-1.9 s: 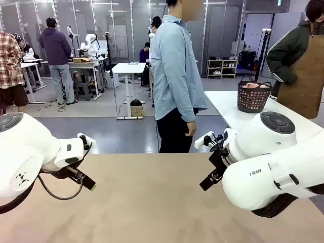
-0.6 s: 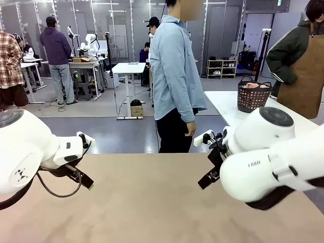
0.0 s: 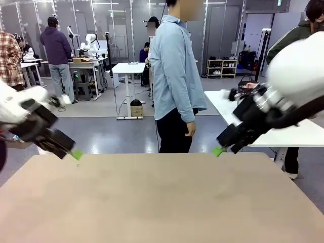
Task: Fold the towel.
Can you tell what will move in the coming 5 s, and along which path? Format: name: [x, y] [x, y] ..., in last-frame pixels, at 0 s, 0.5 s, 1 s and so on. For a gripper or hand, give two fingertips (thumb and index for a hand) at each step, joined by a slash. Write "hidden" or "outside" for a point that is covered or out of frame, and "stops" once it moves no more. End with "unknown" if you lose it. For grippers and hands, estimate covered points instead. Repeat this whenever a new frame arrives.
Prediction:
black perforated basket: [254, 96] [254, 96] [254, 96] [254, 96] [254, 96] [254, 96] [245, 95] [227, 97] [183, 112] [185, 128] [203, 143]
pink towel: [254, 95] [254, 95] [254, 95] [254, 95] [254, 95] [254, 95] [245, 95] [228, 97] [184, 109] [186, 125] [203, 141]
hand on the left: [195, 133]/[186, 135] [196, 134]/[188, 137] [197, 136]/[189, 138] [198, 136]/[190, 139] [197, 135]/[189, 138] [196, 134]/[188, 137] [186, 129]/[181, 132] [175, 124]/[174, 128] [164, 113]/[167, 126] [155, 113]/[156, 125] [184, 115]/[189, 122]
hand on the right: outside outside outside outside outside [235, 78]/[238, 85] [228, 81]/[230, 87] [218, 85]/[219, 90] [199, 93]/[202, 98] [204, 104]/[209, 112] [220, 118]/[227, 121]
robot's left gripper: [81, 160]/[66, 158] [3, 122]/[5, 135] outside outside stops
robot's right gripper: [231, 154]/[214, 155] [288, 142]/[283, 125] [321, 164]/outside [320, 167]/[323, 146] stops

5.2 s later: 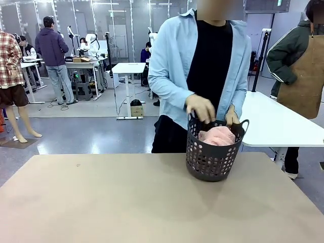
black perforated basket: [214, 149] [210, 148] [228, 153] [232, 155] stops
pink towel: [215, 147] [209, 156] [208, 108] [188, 124] [164, 156] [140, 187] [134, 190] [135, 187] [140, 179] [144, 167] [146, 171]
hand on the left: [206, 116]/[213, 120] [211, 147]/[220, 145] [179, 74]/[186, 82] [160, 88]/[165, 98] [144, 124]/[147, 135] [129, 160]/[130, 171] [119, 161]/[117, 167] [132, 153]/[129, 159] [148, 133]/[148, 140] [155, 109]/[159, 115] [152, 138]/[154, 144]
hand on the right: [229, 124]/[237, 124] [228, 128]/[237, 126] [247, 132]/[258, 128] [251, 132]/[260, 129] [251, 132]/[258, 128] [251, 131]/[256, 128] [225, 129]/[231, 133] [197, 131]/[200, 137] [181, 118]/[181, 123] [162, 95]/[160, 100] [181, 98]/[177, 104]

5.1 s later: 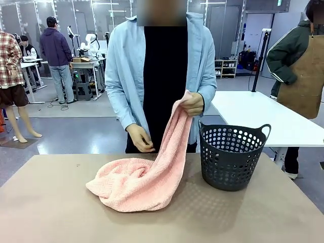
pink towel: [147, 172] [143, 167] [138, 162] [134, 163] [136, 162] [137, 160] [139, 157] [139, 157] stops
hand on the left: [151, 144]/[153, 149] [128, 132]/[128, 141] [95, 117]/[97, 123] [78, 116]/[83, 123] [77, 118]/[81, 124] [78, 112]/[80, 119] [80, 107]/[81, 115] [80, 105]/[81, 113] [80, 104]/[81, 111] stops
hand on the right: [185, 99]/[181, 105] [185, 102]/[179, 109] [187, 104]/[179, 113] [192, 119]/[184, 126] [199, 116]/[192, 123] [202, 110]/[195, 118] [204, 107]/[196, 116] [205, 106]/[198, 115] [206, 105]/[201, 114] [207, 104]/[203, 113] [208, 103]/[204, 112]
robot's left gripper: outside outside outside outside outside outside outside outside [7, 112]/[11, 90] [11, 112]/[15, 90] [24, 108]/[31, 84]
robot's right gripper: [320, 167]/outside [320, 167]/outside [320, 167]/outside [320, 167]/outside [320, 167]/outside [320, 167]/outside outside [314, 105]/[302, 112] [276, 96]/[267, 115] [273, 97]/[265, 115] [257, 87]/[253, 109]

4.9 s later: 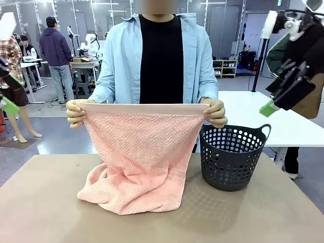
hand on the left: [80, 103]/[82, 110] [80, 102]/[81, 109] [79, 99]/[80, 106] [79, 98]/[79, 104] [78, 98]/[79, 104] [76, 98]/[77, 105] [75, 99]/[77, 106] [75, 100]/[74, 108] [74, 102]/[68, 110] [91, 128]/[87, 137] [115, 152]/[115, 160]
hand on the right: [208, 103]/[204, 112] [209, 102]/[205, 111] [208, 99]/[205, 109] [208, 98]/[205, 107] [207, 98]/[204, 106] [207, 98]/[204, 106] [207, 98]/[204, 107] [207, 98]/[205, 106] [207, 98]/[209, 107] [195, 121]/[194, 131] [172, 149]/[168, 156]
robot's left gripper: [16, 111]/[21, 88] [63, 102]/[74, 80] [82, 96]/[93, 78] [87, 106]/[98, 90] [94, 117]/[103, 102] [101, 119]/[103, 115] [103, 118]/[104, 117] stops
robot's right gripper: [266, 92]/[261, 113] [213, 73]/[216, 97] [192, 71]/[197, 92] [186, 87]/[190, 105] [185, 96]/[188, 113] [184, 112]/[185, 114] stops

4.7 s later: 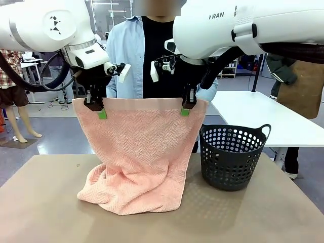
pink towel: [139, 151] [139, 151] [145, 147] [146, 148] [144, 127] [143, 115] [143, 122] [143, 131] [143, 136] [143, 140] [143, 142]
hand on the left: [101, 142]/[99, 151] [124, 158]/[127, 166] [133, 136]/[137, 142] [120, 128]/[124, 133] [105, 69]/[109, 74] [93, 41]/[97, 47] [86, 61]/[90, 68] [82, 78]/[85, 84] [82, 86]/[83, 92] [81, 94]/[81, 101] [78, 96]/[85, 106]
hand on the right: [187, 137]/[184, 146] [163, 157]/[157, 162] [159, 134]/[153, 138] [178, 126]/[173, 133] [190, 72]/[186, 79] [202, 50]/[198, 57] [207, 69]/[203, 76] [205, 77]/[201, 84] [206, 86]/[202, 94] [207, 96]/[204, 105] [207, 98]/[199, 105]

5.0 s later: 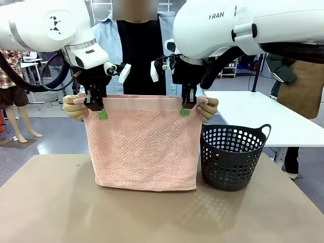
pink towel: [143, 142] [143, 142] [143, 141] [144, 137] [145, 134] stops
hand on the left: [78, 96]/[85, 106] [77, 96]/[84, 106] [78, 94]/[84, 104] [81, 90]/[87, 98] [82, 86]/[89, 93] [80, 83]/[87, 90] [79, 82]/[87, 89] [80, 83]/[87, 90] [81, 83]/[88, 91] [84, 98]/[90, 106] [91, 133]/[93, 143]
hand on the right: [207, 98]/[199, 105] [206, 96]/[199, 103] [206, 95]/[199, 102] [207, 91]/[200, 96] [208, 87]/[201, 92] [206, 85]/[200, 91] [206, 83]/[201, 90] [207, 84]/[202, 91] [206, 84]/[202, 91] [203, 98]/[200, 105] [199, 130]/[198, 138]
robot's left gripper: [104, 117]/[105, 117] [104, 117]/[105, 117] [99, 121]/[107, 107] [97, 111]/[105, 95] [99, 96]/[106, 78] [107, 93]/[113, 77] [110, 101]/[112, 95] [111, 100]/[112, 99] stops
robot's right gripper: [184, 114]/[184, 115] [184, 114]/[184, 114] [184, 104]/[185, 118] [186, 95]/[187, 110] [185, 78]/[187, 96] [180, 76]/[183, 93] [181, 92]/[183, 101] [182, 95]/[183, 99] [182, 98]/[183, 99] stops

